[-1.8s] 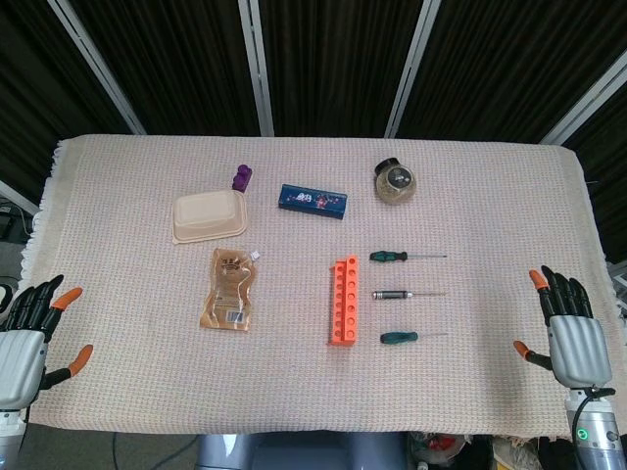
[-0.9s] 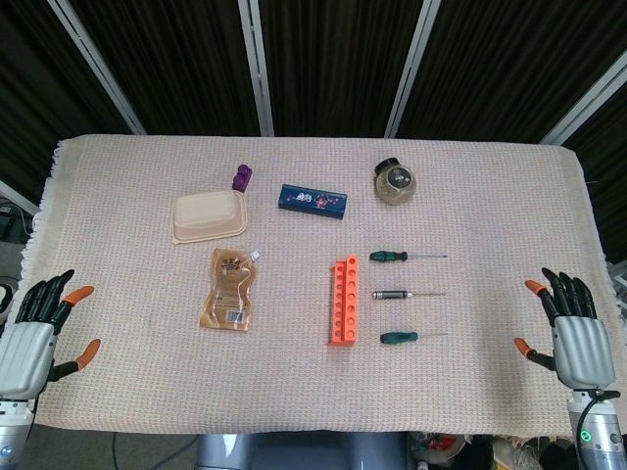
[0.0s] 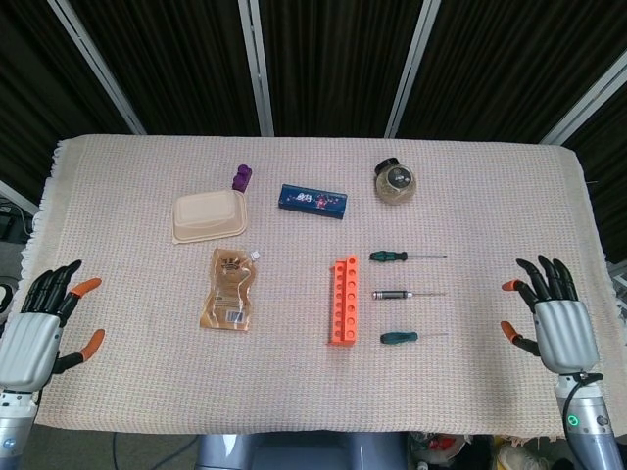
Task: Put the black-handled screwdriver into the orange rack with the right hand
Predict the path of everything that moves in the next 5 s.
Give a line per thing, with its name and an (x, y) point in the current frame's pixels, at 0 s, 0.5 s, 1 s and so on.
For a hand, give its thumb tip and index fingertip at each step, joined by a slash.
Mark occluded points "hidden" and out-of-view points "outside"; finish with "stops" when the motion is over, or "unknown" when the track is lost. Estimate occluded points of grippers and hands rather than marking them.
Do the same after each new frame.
black-handled screwdriver: (401, 295) (401, 295) (401, 295) (401, 295) (401, 295) (401, 295) (401, 294) (401, 291) (398, 288) (387, 291) (375, 295)
left robot hand: (103, 330)/(101, 281) (106, 323)/(106, 274) (110, 317)/(112, 269) (113, 314)/(116, 267) (108, 313)/(111, 267) (105, 313)/(106, 267) (103, 312)/(104, 266) (102, 312)/(103, 265) (104, 312)/(105, 266) (108, 316)/(111, 270) (113, 320)/(117, 274)
right robot hand: (503, 322)/(503, 287) (460, 304)/(452, 275) (424, 293)/(413, 270) (399, 294)/(392, 277) (385, 296)/(380, 281) (379, 297)/(376, 285) (379, 297)/(374, 284) (380, 297)/(376, 284) (384, 296)/(381, 285) (384, 296)/(381, 285) (378, 298)/(376, 286)

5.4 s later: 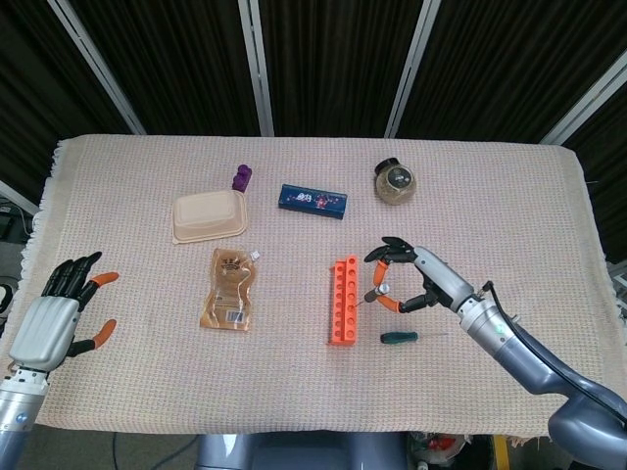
black-handled screwdriver: (373, 295) (370, 299) (368, 296) (364, 295) (365, 296) (368, 298) (368, 301) (367, 304) (365, 304) (362, 298) (360, 300)
right robot hand: (378, 298)/(376, 286) (374, 302)/(372, 289) (371, 299)/(368, 287) (367, 299)/(365, 288) (368, 302)/(366, 290) (370, 303)/(369, 291) (370, 306)/(369, 294) (369, 307)/(367, 297) (368, 307)/(365, 297) (365, 301)/(363, 290) (362, 303)/(360, 292)

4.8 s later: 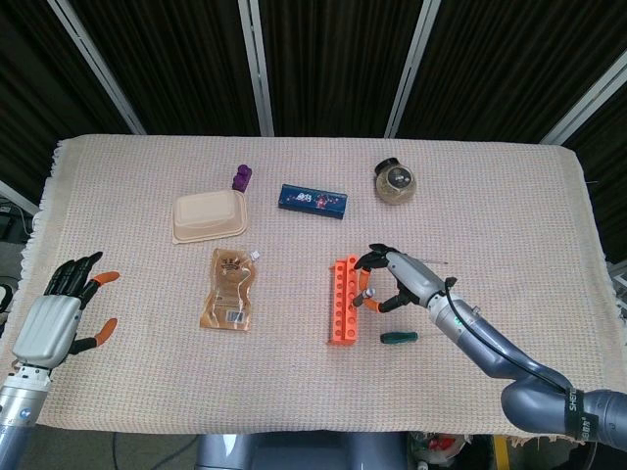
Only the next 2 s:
right robot hand: (364, 301)/(362, 290) (360, 305)/(357, 295) (356, 309)/(354, 299) (352, 310)/(350, 297) (352, 306)/(344, 275)

